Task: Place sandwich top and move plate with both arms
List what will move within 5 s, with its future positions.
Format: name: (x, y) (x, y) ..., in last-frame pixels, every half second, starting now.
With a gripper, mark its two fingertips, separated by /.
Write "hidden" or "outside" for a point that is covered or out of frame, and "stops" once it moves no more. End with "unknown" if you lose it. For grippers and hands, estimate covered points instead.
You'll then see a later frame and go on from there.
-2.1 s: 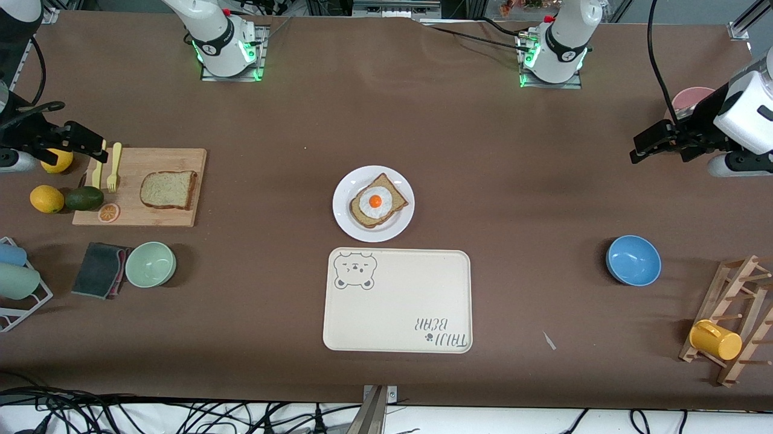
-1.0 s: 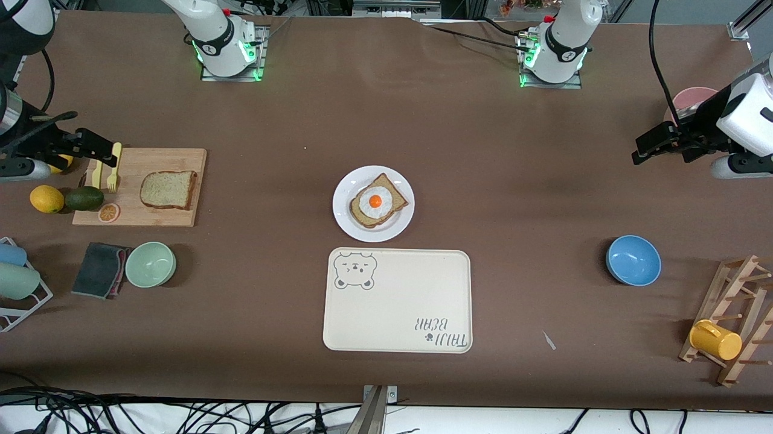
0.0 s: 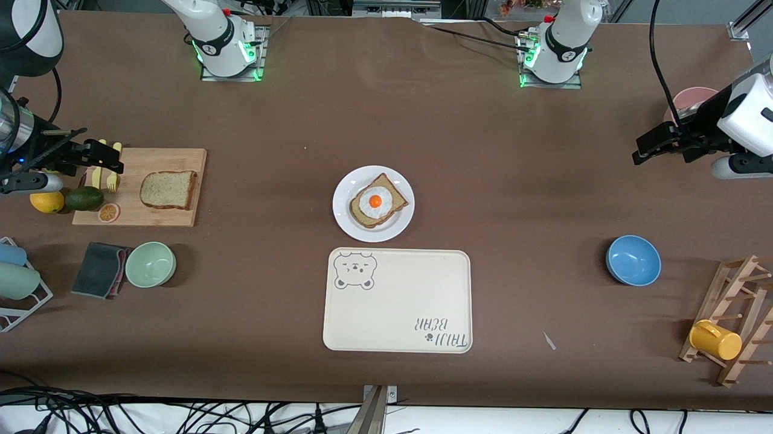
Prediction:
robot's right gripper: (77, 171)/(120, 169) (82, 173)/(124, 171) (94, 176)/(135, 175) (138, 189)/(172, 189) (168, 195)/(193, 195) (173, 195)/(193, 196) (173, 195)/(191, 196) (183, 196)/(185, 196) (180, 194)/(181, 194) (176, 195)/(177, 195) (220, 181)/(221, 181)

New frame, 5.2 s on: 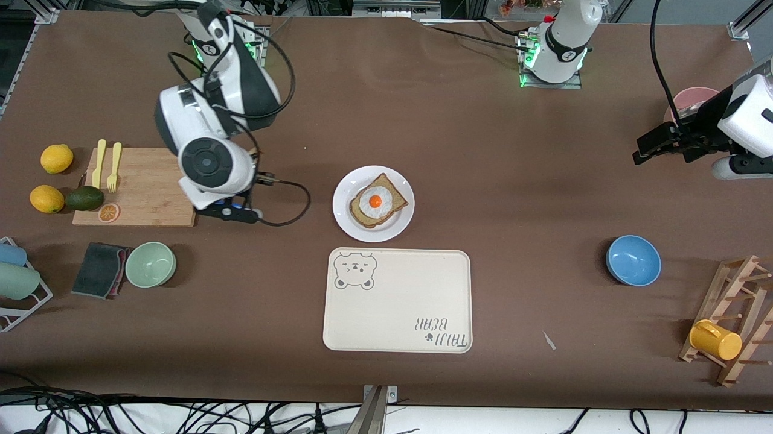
robot's left gripper: (636, 159)/(682, 157) (636, 159)/(682, 157) (636, 159)/(682, 157) (636, 159)/(682, 157) (635, 159)/(682, 157) (634, 159)/(680, 157) (632, 160)/(673, 159) (645, 172)/(674, 167) (636, 187)/(655, 179) (623, 200)/(638, 193) (588, 211)/(597, 207)
robot's right gripper: (247, 176)/(248, 176) (320, 168)/(321, 168) (371, 179)/(372, 179) (374, 189)/(375, 189) (369, 197)/(386, 202) (344, 209)/(379, 216) (256, 216)/(298, 221) (156, 207)/(198, 210) (89, 181)/(131, 185) (84, 155)/(130, 158) (82, 156)/(128, 159)

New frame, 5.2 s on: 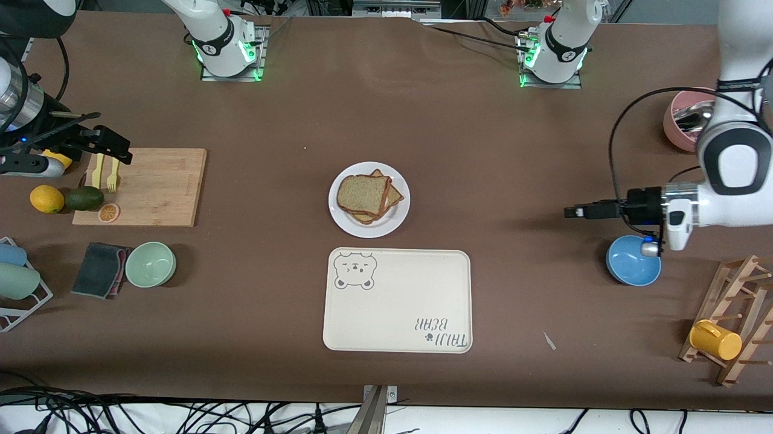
robot's left gripper: (566, 212)/(575, 209) (517, 199)/(527, 196) (468, 182)/(482, 181) (428, 176)/(440, 176) (412, 185)/(424, 184) (398, 196)/(410, 193) (394, 193)/(404, 191) (394, 191)/(405, 191) (400, 190)/(409, 190) (399, 186)/(405, 186) (399, 185)/(400, 185)

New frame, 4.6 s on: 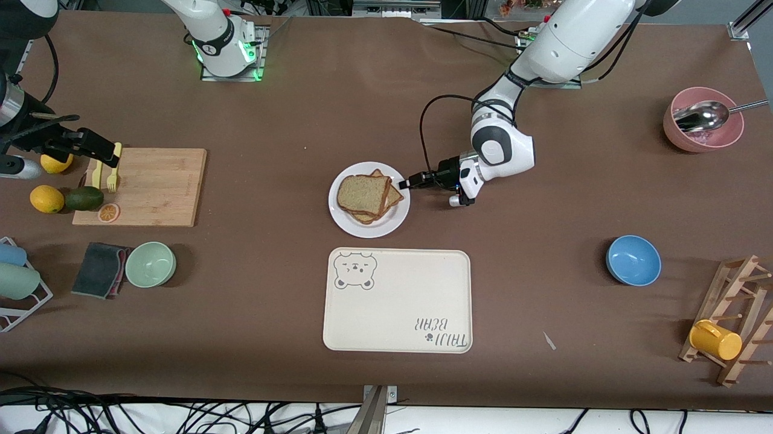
plain bread slice: (364, 194) (363, 197) (363, 200) (363, 204) (366, 222) (376, 251) (389, 279) (401, 307) (404, 320) stops
white round plate: (370, 200) (370, 202) (370, 204) (370, 209) (374, 226) (383, 255) (396, 283) (409, 310) (409, 318) stops
bread slice with fried egg: (373, 198) (373, 200) (373, 201) (374, 205) (377, 222) (386, 251) (398, 278) (410, 305) (411, 312) stops
robot's left gripper: (399, 186)/(405, 186) (399, 184)/(399, 184) (398, 185)/(399, 185) (400, 189)/(400, 189) (404, 204)/(405, 204) (412, 234)/(413, 234) (430, 271)/(431, 271) (435, 285)/(436, 285) (435, 287)/(436, 286) (444, 290)/(445, 290) (452, 281)/(454, 281)

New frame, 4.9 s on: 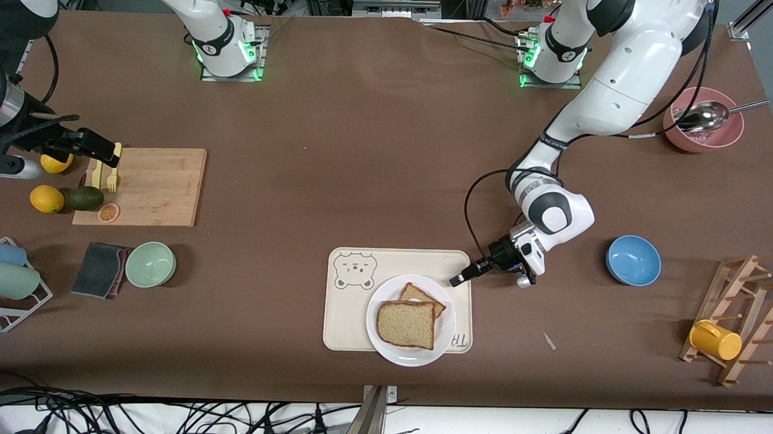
robot's left gripper: (451, 283)/(453, 283) (461, 269)/(463, 269) (479, 252)/(485, 253) (498, 228)/(507, 232) (530, 208)/(542, 211) (570, 197)/(598, 200) (623, 193)/(658, 188) (662, 172)/(704, 166) (675, 161)/(720, 155) stops

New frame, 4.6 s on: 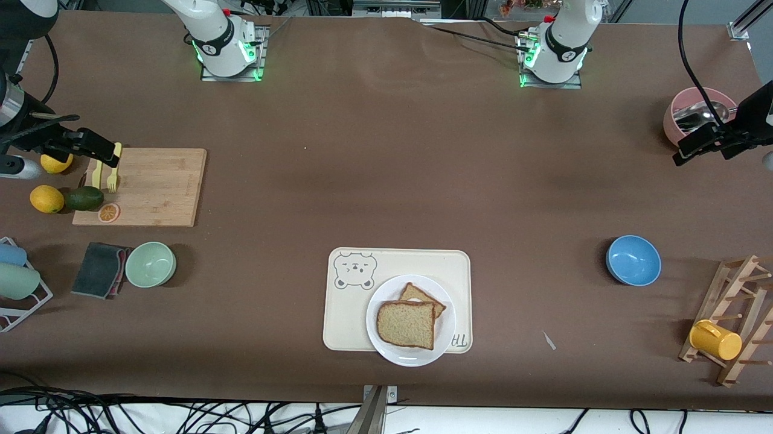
robot's left gripper: (676, 161)/(721, 155) (673, 161)/(718, 155) (672, 161)/(718, 155) (673, 161)/(718, 155) (674, 161)/(719, 155) (674, 161)/(720, 155) (674, 161)/(720, 155) (674, 160)/(720, 155) (672, 161)/(717, 155) (662, 148)/(710, 144) (665, 146)/(713, 142)

